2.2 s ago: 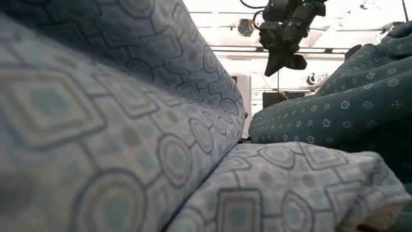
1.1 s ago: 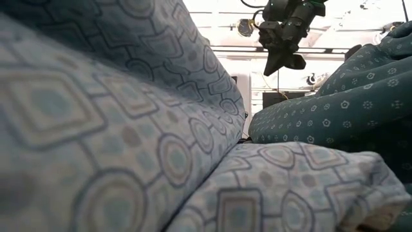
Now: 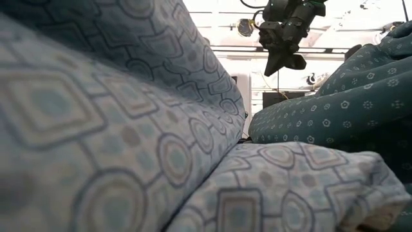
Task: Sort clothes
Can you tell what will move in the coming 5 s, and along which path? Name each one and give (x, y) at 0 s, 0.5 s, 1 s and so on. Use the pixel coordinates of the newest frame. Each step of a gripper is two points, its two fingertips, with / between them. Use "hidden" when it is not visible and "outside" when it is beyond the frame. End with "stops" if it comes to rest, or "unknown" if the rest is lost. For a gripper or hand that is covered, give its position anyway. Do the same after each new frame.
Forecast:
red sock: hidden hidden hidden hidden hidden hidden (225, 24) (291, 76) (296, 99) hidden hidden
robot's left gripper: (97, 125)/(98, 125) (114, 18)/(115, 18) outside outside outside outside outside (162, 1)/outside stops
robot's right gripper: (267, 77)/(267, 77) (265, 75)/(265, 75) (230, 27)/(230, 27) outside outside outside outside (283, 65)/(283, 65) (299, 94)/(299, 94) (322, 108)/(322, 108) (319, 112)/(326, 111)

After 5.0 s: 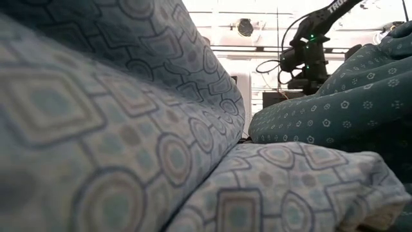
robot's left gripper: (162, 3)/outside (162, 3)/outside (162, 3)/outside (162, 5)/outside (162, 5)/outside (161, 6)/outside (162, 5)/outside (162, 6)/outside (160, 12)/(165, 2) (161, 7)/outside (157, 12)/(160, 1)
robot's right gripper: (319, 112)/(326, 111) (285, 126)/(293, 128) (287, 129)/(287, 129) (310, 98)/(310, 98) (323, 115)/(323, 115) (320, 127)/(321, 127) (307, 106)/(313, 107) (333, 79)/(340, 83) (323, 87)/(327, 96) (313, 88)/(315, 101) (294, 94)/(299, 104)

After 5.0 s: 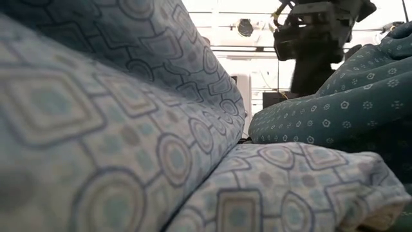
green floral gown: (355, 116) (355, 116) (355, 116) (355, 116) (355, 116) (355, 116) (355, 116) (355, 116) (355, 116) (354, 108) (352, 98)
robot's left gripper: (157, 12)/(160, 1) (136, 14)/(142, 11) (126, 31)/(133, 28) (125, 36)/(133, 32) (139, 32)/(143, 25) (131, 14)/(131, 3) (148, 13)/(149, 1) (157, 5)/outside stops
robot's right gripper: (294, 94)/(299, 104) (264, 89)/(271, 99) (265, 102)/(269, 108) (267, 110)/(271, 116) (246, 86)/(252, 97) (228, 8)/(235, 30) (276, 70)/(283, 81) outside/(341, 10) outside outside outside

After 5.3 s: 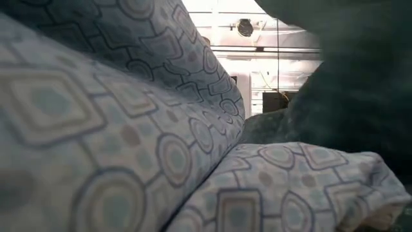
green floral gown: (351, 92) (309, 80) (267, 69) (240, 60) (273, 63) (306, 65) (316, 66) (318, 66) (317, 66) stops
robot's left gripper: (157, 7)/outside outside outside outside outside outside outside outside outside outside outside

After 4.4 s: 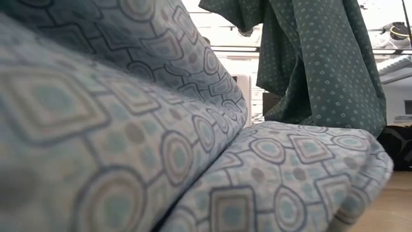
green floral gown: (315, 66) (314, 66) (312, 67) (313, 67) (275, 64) (226, 79) (216, 89) (216, 89) (219, 85) (235, 65) (269, 58)
robot's right gripper: outside outside outside outside outside outside (243, 44)/(246, 58) (217, 65)/(221, 76) (210, 71)/(212, 75) (276, 18)/(276, 18) outside

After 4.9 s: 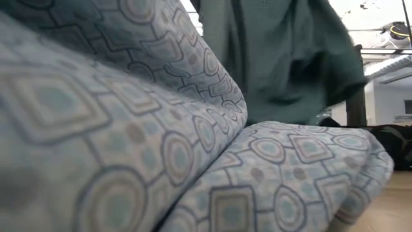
green floral gown: (270, 59) (269, 54) (281, 58) (290, 58) (298, 66) (294, 79) (299, 96) (299, 104) stops
robot's left gripper: outside outside outside outside outside outside (181, 26)/(182, 23) (190, 41)/(191, 38) (180, 15)/outside outside outside
robot's right gripper: outside outside outside outside outside (342, 19)/(342, 19) (291, 74)/(291, 74) (268, 104)/(269, 105) (254, 82)/(264, 108) (254, 49)/(272, 75) (382, 34)/(398, 43)

